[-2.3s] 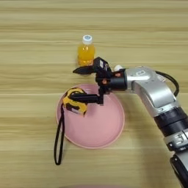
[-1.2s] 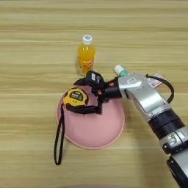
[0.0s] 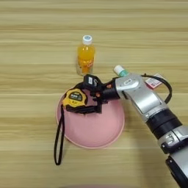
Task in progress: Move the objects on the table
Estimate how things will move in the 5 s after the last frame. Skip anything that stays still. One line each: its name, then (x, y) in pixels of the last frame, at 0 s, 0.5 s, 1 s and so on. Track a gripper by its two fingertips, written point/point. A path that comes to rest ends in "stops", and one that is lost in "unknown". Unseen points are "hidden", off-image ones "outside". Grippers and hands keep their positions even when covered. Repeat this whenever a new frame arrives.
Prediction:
yellow and black tape measure: (75, 101) (82, 91) (98, 78) (122, 75) (123, 79) (121, 81) (119, 86) (119, 89) stops
black robot gripper: (66, 108)/(70, 90) (72, 97)/(77, 79) (88, 84)/(95, 66) (115, 82)/(121, 63) (116, 85)/(122, 67) (115, 87)/(121, 69) (113, 92)/(119, 73) (113, 96)/(119, 76) (112, 95)/(118, 73) (110, 90)/(117, 67) (105, 80)/(114, 58)

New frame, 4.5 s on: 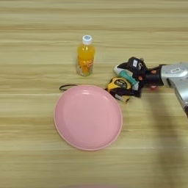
orange juice bottle: (86, 56) (86, 56) (86, 56) (86, 56) (86, 56) (86, 56) (86, 56) (86, 56) (93, 54) (111, 49) (129, 44)
black robot gripper: (110, 90)/(117, 67) (105, 80)/(114, 58) (101, 70)/(112, 49) (92, 66)/(104, 47) (83, 56)/(98, 39) (79, 55)/(93, 40) (76, 54)/(88, 40) (75, 54)/(86, 41) (83, 53)/(93, 40) (101, 49)/(113, 35) (120, 45)/(132, 30)

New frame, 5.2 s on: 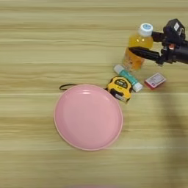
orange juice bottle: (138, 48) (157, 71) (164, 87) (163, 88) stops
black robot gripper: (128, 48)/(141, 33) (148, 71)/(161, 58) (156, 88)/(169, 73) (154, 90)/(166, 74) (152, 92)/(164, 73) (150, 91)/(162, 70) (151, 76)/(164, 55) (150, 55)/(166, 29) (140, 36)/(159, 6) (107, 45)/(124, 14) (81, 76)/(92, 46)

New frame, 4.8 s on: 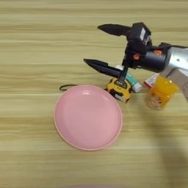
pink round plate: (88, 117) (88, 117) (88, 117) (88, 117) (85, 116) (81, 114) (77, 113) stops
black robot gripper: (83, 60)/(98, 27) (77, 101)/(85, 73) (72, 116)/(77, 88) (66, 123)/(71, 95) (59, 125)/(64, 98) (51, 123)/(56, 97) (41, 115)/(48, 90) (39, 113)/(46, 87) (41, 88)/(51, 61) (44, 57)/(58, 29) (77, 22)/(98, 5)

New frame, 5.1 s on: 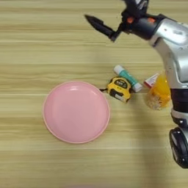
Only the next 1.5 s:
black robot gripper: (85, 15)/(108, 0) (137, 5)/(163, 0) (144, 39)/(163, 27) (150, 72)/(163, 53)

